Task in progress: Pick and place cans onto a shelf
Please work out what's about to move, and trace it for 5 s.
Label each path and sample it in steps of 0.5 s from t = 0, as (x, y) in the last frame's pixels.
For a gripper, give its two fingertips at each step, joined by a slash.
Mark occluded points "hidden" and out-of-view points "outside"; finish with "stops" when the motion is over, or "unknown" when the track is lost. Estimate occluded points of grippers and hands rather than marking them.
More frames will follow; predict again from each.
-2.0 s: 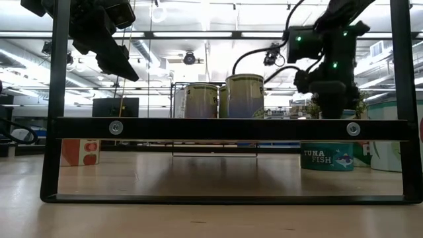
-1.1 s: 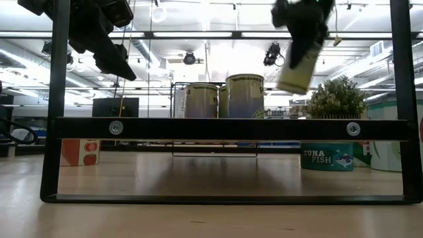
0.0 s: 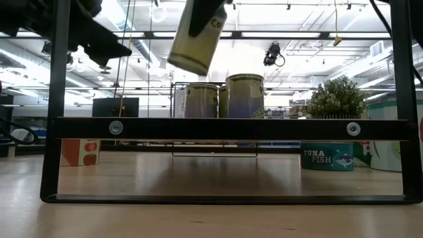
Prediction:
yellow and blue corn can: (197, 35) (182, 64) (192, 87) (202, 92) (202, 90) (202, 91) (205, 93) (202, 97) stops
robot's left gripper: (131, 54)/(119, 41) (125, 57)/(115, 41) (124, 69)/(116, 54) stops
robot's right gripper: (192, 35)/(193, 46) (182, 72)/(176, 81) (188, 96)/(180, 97) (209, 96)/(198, 88) (206, 90)/(192, 85) (203, 89)/(181, 81) (212, 85)/(188, 73) (208, 84)/(192, 66) (191, 80)/(181, 62) (163, 76)/(168, 58) (172, 82)/(174, 64)

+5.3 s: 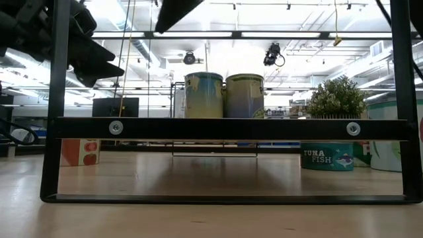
green and pink peas can: (357, 147) (357, 147) (357, 147) (357, 147) (357, 147) (359, 146) (360, 141) (341, 110) (312, 77) (283, 66) (264, 81)
large white vegetable can: (397, 136) (397, 136) (397, 136) (397, 136) (397, 136) (400, 136) (404, 136) stops
robot's right gripper: (159, 33)/(164, 26) outside/(244, 9) (290, 38)/(285, 41) (325, 101)/(328, 101) (328, 120)/(334, 120) (348, 144)/(355, 142) (354, 146)/(355, 144) (333, 104)/(333, 109) (304, 58)/(304, 80) (268, 37)/(272, 66) (257, 66)/(262, 81)

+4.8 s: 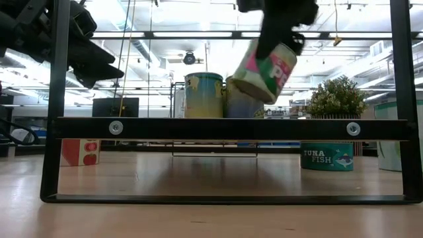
green and pink peas can: (265, 70) (263, 97) (260, 106) (260, 105) (258, 106) (252, 109) stops
robot's left gripper: (123, 74)/(116, 61) (124, 75)/(116, 61) (123, 75)/(116, 62) (123, 76)/(115, 62) (123, 76)/(115, 62) (123, 76)/(115, 62) (116, 80)/(102, 67) (64, 105)/(44, 90) (46, 147)/(30, 141) (53, 163)/(31, 157) (88, 146)/(76, 145)
robot's right gripper: (259, 58)/(263, 79) (261, 92)/(257, 98) (261, 100)/(258, 105) (258, 74)/(249, 79) (265, 92)/(246, 73) (263, 97)/(246, 76) (280, 68)/(269, 55) (297, 58)/(289, 50) (302, 67)/(289, 54) (297, 73)/(284, 59) (286, 88)/(281, 75)

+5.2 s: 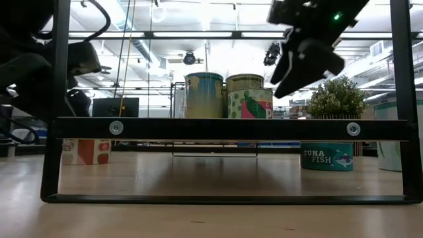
red and white tomato can: (87, 144) (87, 144) (89, 143) (129, 87) (172, 96) (185, 103) (189, 105) (194, 106) (200, 107) (208, 108) (208, 108)
robot's left gripper: (99, 139)/(86, 137) (104, 139)/(97, 134) (101, 141)/(98, 136) (142, 86)/(131, 72) (192, 104)/(187, 96) (194, 115)/(186, 104) (183, 107)/(172, 109) (175, 91)/(165, 105) (181, 83)/(179, 99) (180, 77)/(179, 91) (163, 80)/(156, 81)
robot's right gripper: (276, 97)/(272, 84) (268, 93)/(266, 80) (269, 91)/(267, 79) (281, 74)/(280, 67) (287, 73)/(284, 66) (289, 72)/(285, 64) (288, 71)/(284, 63) (287, 71)/(284, 63) (288, 71)/(285, 65) (299, 67)/(294, 65) (333, 80)/(324, 83)

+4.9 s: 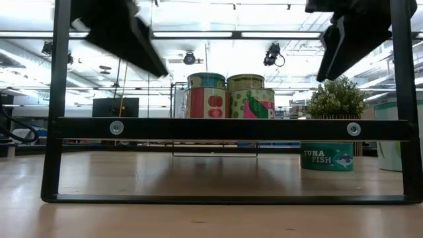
large white vegetable can: (405, 136) (405, 136) (405, 136) (407, 136) (410, 136) (410, 136) (374, 92) (322, 59) (289, 64) (274, 80) (272, 85)
robot's left gripper: (168, 72)/(163, 74) (162, 54)/(160, 55) (161, 44)/(160, 35) (162, 45)/(162, 33) (162, 45)/(162, 34) (162, 45)/(162, 33) (161, 46)/(163, 33) (167, 57)/(167, 42) (161, 59)/(157, 42) (160, 63)/(155, 48) (160, 63)/(155, 48)
robot's right gripper: (329, 80)/(319, 81) (354, 98)/(346, 102) (373, 102)/(367, 108) (382, 103)/(377, 109) (406, 126)/(400, 128) (420, 132)/(412, 135) (383, 91)/(381, 104) (327, 46)/(322, 69) (281, 58)/(276, 79) (273, 67)/(271, 86) (276, 29)/(274, 56)

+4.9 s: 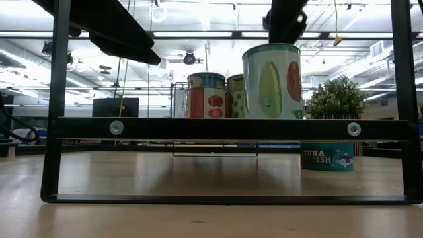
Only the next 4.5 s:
teal tuna fish can: (327, 155) (327, 155) (327, 155) (326, 155) (325, 155) (316, 111) (283, 38) (256, 6) (241, 4) (226, 1)
robot's left gripper: (160, 63)/(155, 48) (160, 63)/(153, 47) (160, 64)/(154, 48) (159, 66)/(153, 50) (159, 65)/(153, 49) (164, 40)/(156, 27) (165, 12)/outside (181, 0)/(176, 9) outside/(186, 3) outside
robot's right gripper: (273, 42)/(271, 68) (334, 61)/(319, 69) (354, 126)/(330, 121) (346, 147)/(320, 140) (340, 167)/(318, 157) (340, 132)/(322, 130) (294, 27)/(285, 45) outside outside/(239, 5) outside/(226, 6)

